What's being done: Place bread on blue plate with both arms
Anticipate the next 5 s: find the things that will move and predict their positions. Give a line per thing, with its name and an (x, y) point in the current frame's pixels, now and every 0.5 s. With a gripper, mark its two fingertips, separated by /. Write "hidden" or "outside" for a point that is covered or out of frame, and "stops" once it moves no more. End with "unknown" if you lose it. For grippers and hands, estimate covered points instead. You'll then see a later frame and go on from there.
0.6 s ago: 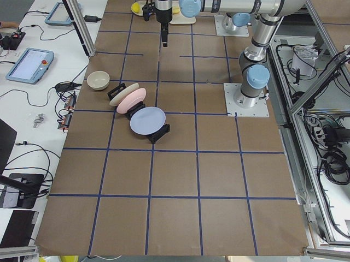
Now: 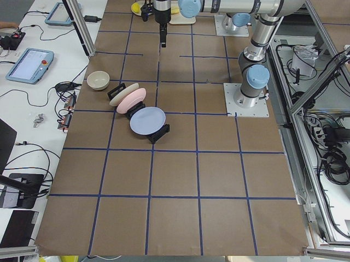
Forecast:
blue plate: (148, 121) (148, 121) (148, 121) (148, 121) (148, 121) (148, 121) (148, 121) (148, 120) (147, 119) (152, 112) (155, 92)
left gripper: (164, 47)/(164, 45) (155, 78)/(156, 75) (147, 109)/(149, 106) (140, 133)/(143, 128) (137, 145)/(141, 140) (138, 144)/(141, 140) (138, 144)/(141, 140) (138, 143)/(140, 140) (135, 142)/(137, 139) (140, 133)/(142, 131) (145, 110)/(146, 107)

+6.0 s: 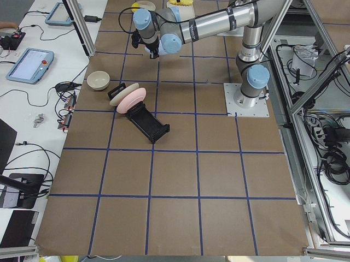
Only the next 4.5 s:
yellow bread: (181, 2) (176, 12) (170, 23) (162, 33) (156, 41) (155, 45) stops
left gripper: (154, 58)/(154, 56) (154, 59)/(154, 57) (153, 60)/(154, 58) (152, 61)/(153, 58) (153, 61)/(154, 57) (160, 57)/(160, 53) (161, 50)/(161, 46) stops
right gripper: outside outside (171, 21)/(171, 18) outside outside (153, 47)/(153, 44) (152, 33)/(152, 30) outside outside outside

